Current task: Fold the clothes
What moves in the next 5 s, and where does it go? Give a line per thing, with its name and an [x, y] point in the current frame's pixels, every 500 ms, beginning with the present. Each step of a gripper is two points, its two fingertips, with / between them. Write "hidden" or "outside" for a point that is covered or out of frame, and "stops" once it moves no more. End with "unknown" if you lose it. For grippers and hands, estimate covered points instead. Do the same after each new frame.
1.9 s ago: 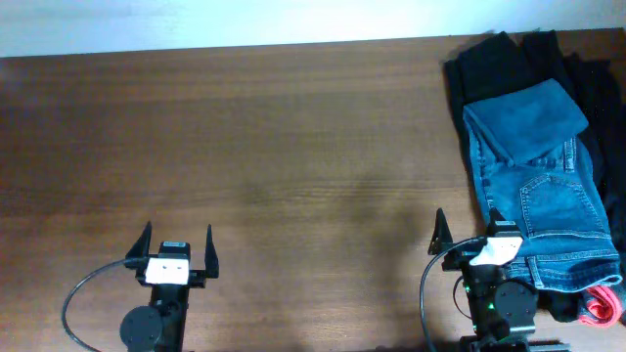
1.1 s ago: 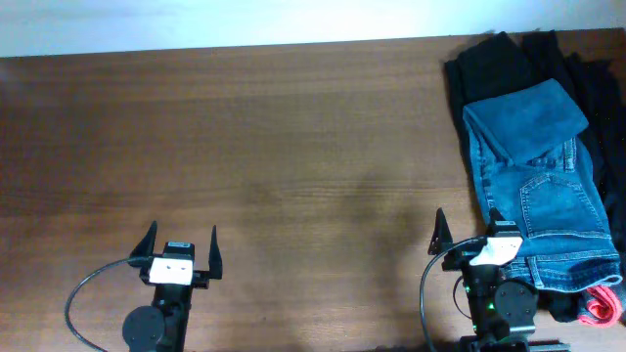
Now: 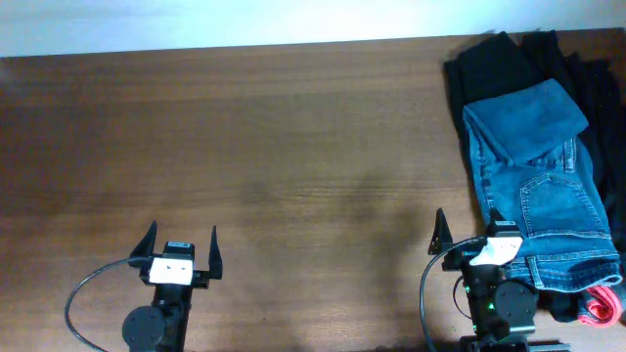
blue jeans: [536, 186] [536, 186] [536, 186] [536, 186] [536, 186] [536, 186] [536, 186] [485, 155] [396, 148] [370, 148] [349, 154]
robot's left gripper: [158, 222]/[213, 228] [158, 222]/[213, 227] [164, 227]/[216, 229] [152, 209]/[207, 208] [154, 185]/[206, 181] [151, 177]/[204, 175] [151, 177]/[204, 174] [150, 175]/[204, 172] [150, 173]/[203, 171] stops
robot's right gripper: [441, 211]/[491, 210] [442, 210]/[490, 211] [458, 218]/[510, 223] [479, 230]/[529, 255] [512, 237]/[553, 276] [515, 252]/[541, 299] [512, 257]/[525, 287] [493, 173]/[494, 174] [315, 152]/[317, 151] [240, 172]/[261, 144] [299, 150]/[325, 135]

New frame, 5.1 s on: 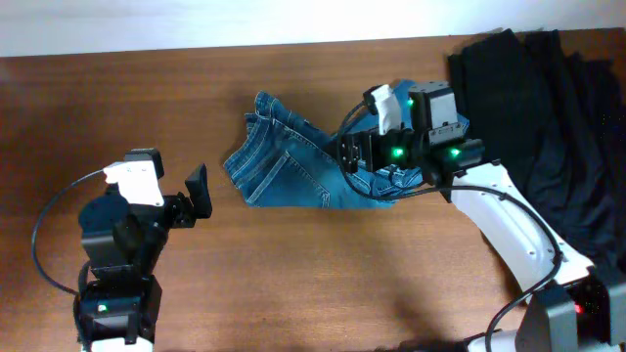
blue jeans: [345, 155] [345, 155] [345, 155] [343, 165] [343, 165] [343, 167] [343, 193] [342, 225] [340, 225] stops
robot's left gripper: [148, 170]/[202, 167] [154, 171]/[206, 168] [154, 171]/[206, 168] [155, 171]/[207, 168] [155, 171]/[207, 168] [155, 171]/[207, 168] [155, 171]/[207, 168] [174, 174]/[222, 176] [180, 177]/[227, 181] stops
robot's right gripper: [322, 149]/[353, 138] [323, 147]/[357, 117] [307, 173]/[330, 136] [304, 203]/[311, 191] [284, 173]/[309, 129] [298, 179]/[308, 157] [301, 255]/[305, 239] [315, 284]/[317, 270] [310, 198]/[335, 167] [376, 210]/[403, 203] [357, 162]/[383, 164]

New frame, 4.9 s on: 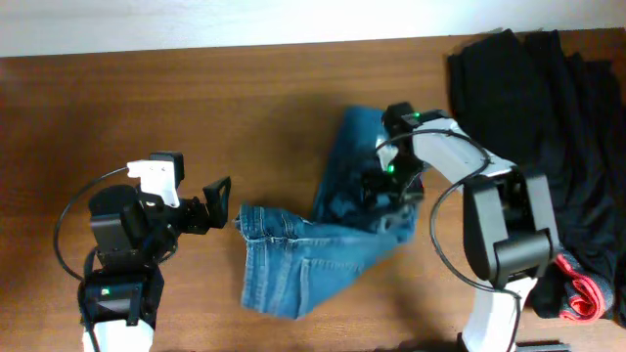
blue jeans: [335, 226] [347, 202] [360, 179] [371, 160] [371, 160] [365, 155] [336, 130] [309, 120] [284, 132] [264, 143] [264, 149]
robot's left gripper: [180, 177]/[227, 181] [182, 177]/[229, 181] [215, 173]/[255, 176] [298, 164]/[327, 198] [304, 167]/[331, 203] [305, 174]/[332, 210] [314, 184]/[315, 185] [200, 76]/[207, 82] [196, 116]/[218, 140] [222, 132]/[230, 138] [209, 199]/[217, 200]
robot's right gripper: [365, 209]/[393, 209] [388, 122]/[416, 134] [401, 81]/[440, 85] [409, 103]/[452, 107] [410, 112]/[451, 115] [410, 115]/[451, 119] [410, 115]/[451, 119] [410, 115]/[451, 119] [410, 115]/[451, 119] [410, 121]/[451, 126] [398, 137]/[440, 130]

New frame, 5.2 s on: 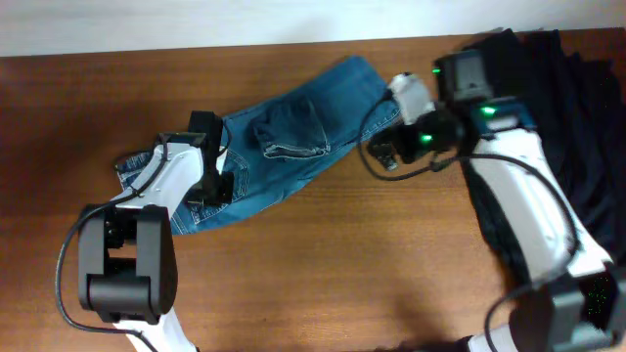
blue jeans: [264, 152] [264, 151] [260, 148] [259, 145] [277, 150] [294, 155] [299, 158] stops
robot's left gripper: [210, 205]/[216, 206] [210, 205]/[216, 205] [209, 205]/[216, 205] [157, 192]/[164, 192] [121, 177]/[130, 175] [128, 177]/[137, 174] [128, 178]/[138, 176] [128, 178]/[138, 176] [133, 178]/[144, 175] [136, 182]/[147, 179] [136, 182]/[147, 180]
robot's right gripper: [371, 148]/[409, 126] [292, 174]/[310, 136] [305, 150]/[307, 146] [428, 107]/[429, 107] [503, 120]/[503, 120] [538, 128]/[541, 128] [563, 152]/[583, 154] [496, 156]/[512, 163] [479, 164]/[501, 173] [522, 157]/[557, 176] [490, 171]/[522, 193]

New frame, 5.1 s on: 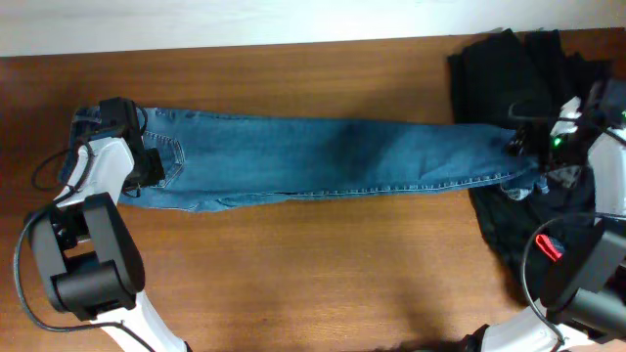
blue jeans: [299, 158] [300, 159] [301, 159] [300, 159] [296, 158] [285, 157] [283, 158] [282, 159] [285, 159] [290, 158] [295, 157]
robot's right gripper: [502, 151]/[538, 173] [540, 161]/[570, 193] [520, 172]/[544, 202] [530, 185]/[530, 186] [516, 92]/[516, 92] [277, 134]/[288, 123] [445, 144]/[465, 146] [471, 180]/[490, 188] [501, 150]/[535, 165] [532, 138]/[532, 138] [552, 95]/[552, 95]

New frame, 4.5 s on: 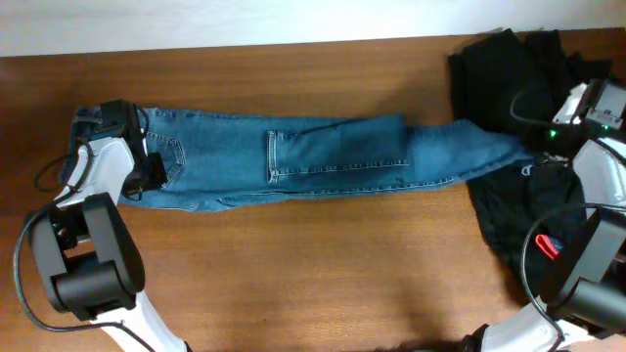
blue jeans: [290, 158] [295, 157] [300, 155] [303, 154] [303, 154] [307, 153] [313, 150] [313, 152] [313, 152] [307, 152] [306, 152]
robot's left gripper: [140, 188]/[152, 185] [141, 188]/[153, 185] [141, 188]/[154, 186] [141, 190]/[155, 187] [141, 190]/[155, 186] [140, 190]/[155, 186] [140, 190]/[155, 186] [141, 192]/[155, 188] [140, 190]/[154, 186] [92, 204]/[105, 197] [88, 174]/[99, 168]
robot's right gripper: [532, 138]/[532, 138] [552, 95]/[552, 95] [557, 134]/[564, 136] [564, 83]/[574, 86] [555, 153]/[574, 161] [546, 178]/[547, 178] [570, 123]/[571, 123] [566, 110]/[583, 118] [553, 107]/[572, 115] [478, 97]/[499, 100] [440, 99]/[462, 98]

